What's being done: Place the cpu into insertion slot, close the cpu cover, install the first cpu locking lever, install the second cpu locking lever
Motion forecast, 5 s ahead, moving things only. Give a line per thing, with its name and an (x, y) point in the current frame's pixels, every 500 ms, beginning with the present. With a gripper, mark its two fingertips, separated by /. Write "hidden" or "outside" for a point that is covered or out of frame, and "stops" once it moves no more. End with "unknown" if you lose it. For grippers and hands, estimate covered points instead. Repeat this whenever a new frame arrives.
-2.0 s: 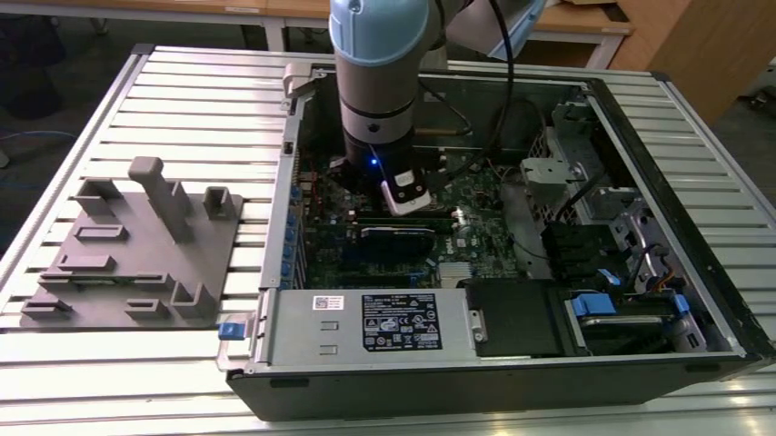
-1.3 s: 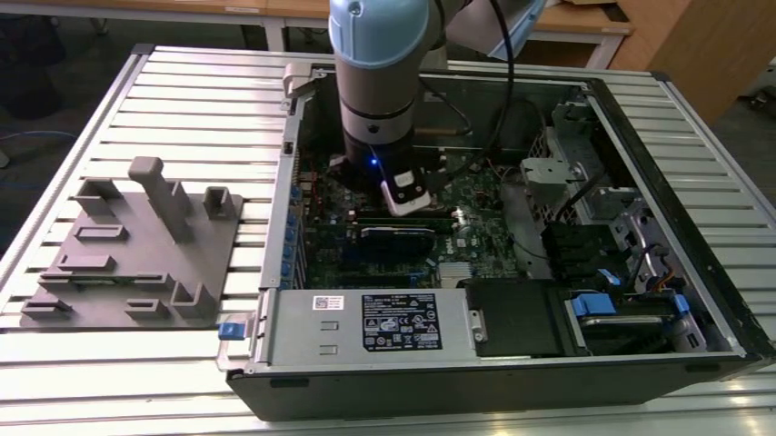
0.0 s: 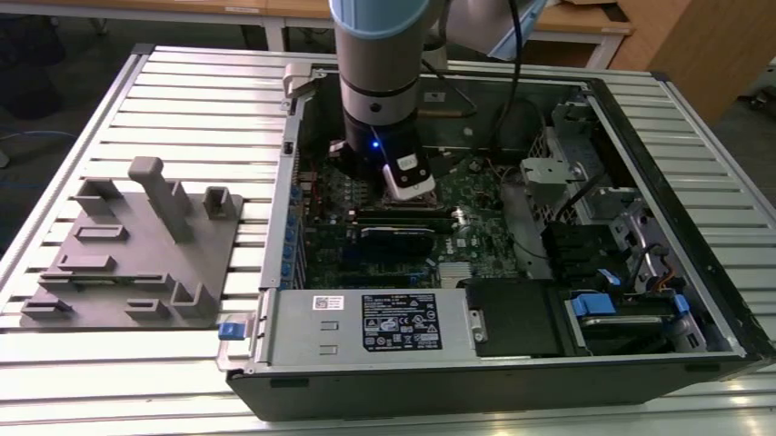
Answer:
gripper: (380, 198)/(380, 198) (380, 192)/(380, 192) (381, 188)/(381, 188) (381, 187)/(381, 187) (381, 186)/(381, 186) (384, 185)/(384, 185) (388, 184)/(388, 184) (394, 183)/(393, 183) (398, 185)/(398, 185) (400, 188)/(400, 188) (400, 192)/(400, 192)

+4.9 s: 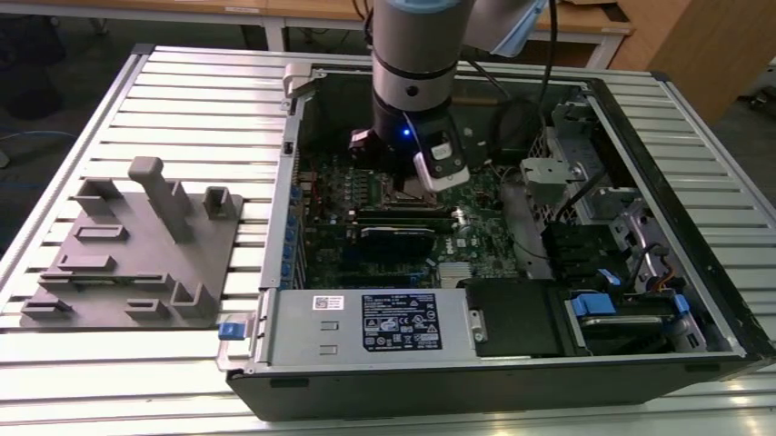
gripper: (400, 191)/(400, 191) (399, 194)/(399, 194) (398, 197)/(398, 197) (397, 199)/(397, 199) (396, 199)/(396, 199) (392, 201)/(392, 201) (391, 205)/(391, 205) (386, 208)/(386, 208) stops

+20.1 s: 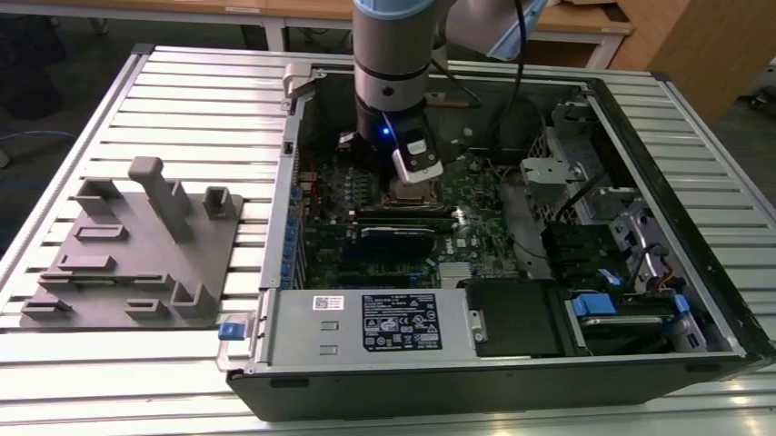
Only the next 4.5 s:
gripper: (386, 193)/(386, 193) (392, 191)/(392, 191) (402, 190)/(402, 190) (406, 189)/(406, 189) stops

